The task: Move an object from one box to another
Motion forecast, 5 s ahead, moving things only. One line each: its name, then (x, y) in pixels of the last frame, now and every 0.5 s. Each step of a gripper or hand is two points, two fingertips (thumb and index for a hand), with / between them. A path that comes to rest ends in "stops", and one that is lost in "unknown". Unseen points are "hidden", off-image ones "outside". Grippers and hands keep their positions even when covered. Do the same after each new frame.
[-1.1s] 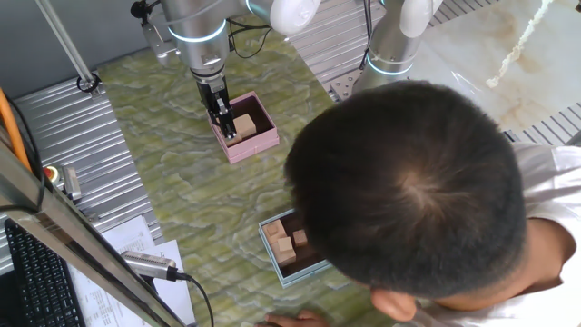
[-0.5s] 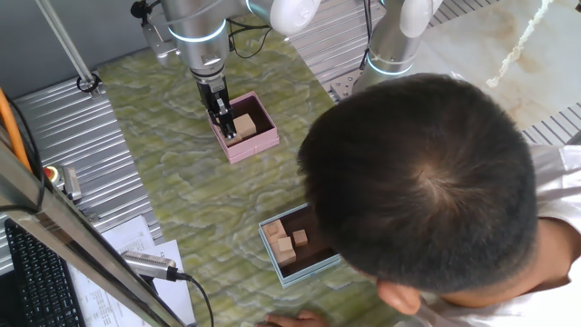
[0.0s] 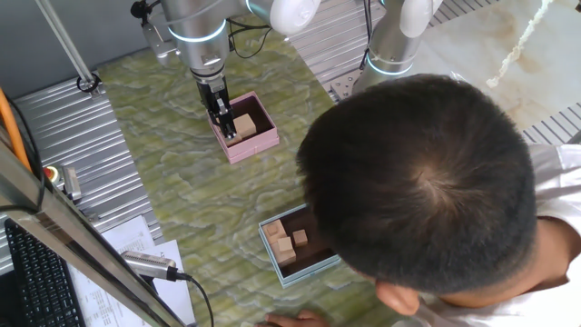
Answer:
large wooden cube: (244, 126) (244, 126) (244, 126) (245, 126) (245, 125) (245, 124) (247, 124) (249, 125) (252, 132) (257, 144) (267, 167)
hand on the right: outside outside (263, 125)/(253, 113) (258, 126)/(251, 110) (254, 126)/(248, 108) (249, 126)/(246, 105) (251, 127)/(247, 106) (253, 130)/(246, 110) (261, 137)/(249, 117) (266, 148)/(252, 128) (277, 172)/(262, 152)
gripper: (228, 136)/(211, 107) (227, 135)/(212, 108) (225, 130)/(219, 117) (231, 119)/(230, 118) (237, 115)/(237, 115) (236, 117)/(236, 117) (238, 122)/(233, 115) (240, 133)/(228, 114) (238, 141)/(221, 111) (235, 151)/(220, 120) (239, 162)/(224, 134)

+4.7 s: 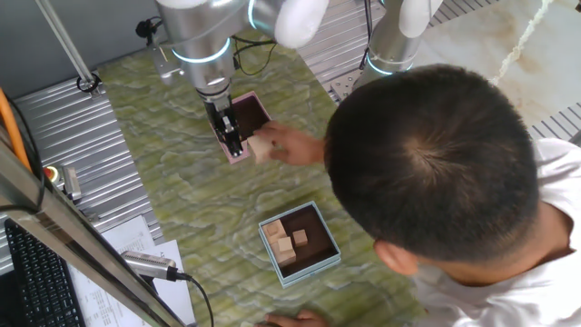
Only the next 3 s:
large wooden cube: (261, 148) (272, 179) (288, 207) (298, 226) (298, 232) stops
hand on the right: (271, 153)/(254, 133) (282, 185)/(267, 164) (297, 213)/(283, 192) (307, 234)/(293, 211) (307, 240)/(291, 217) (383, 246)/(379, 222) (382, 245)/(379, 219)
gripper: (235, 154)/(219, 124) (238, 165)/(225, 141) (236, 167)/(224, 145) (229, 181)/(220, 159) (228, 179)/(222, 165) (226, 172)/(225, 171) (223, 175)/(223, 175)

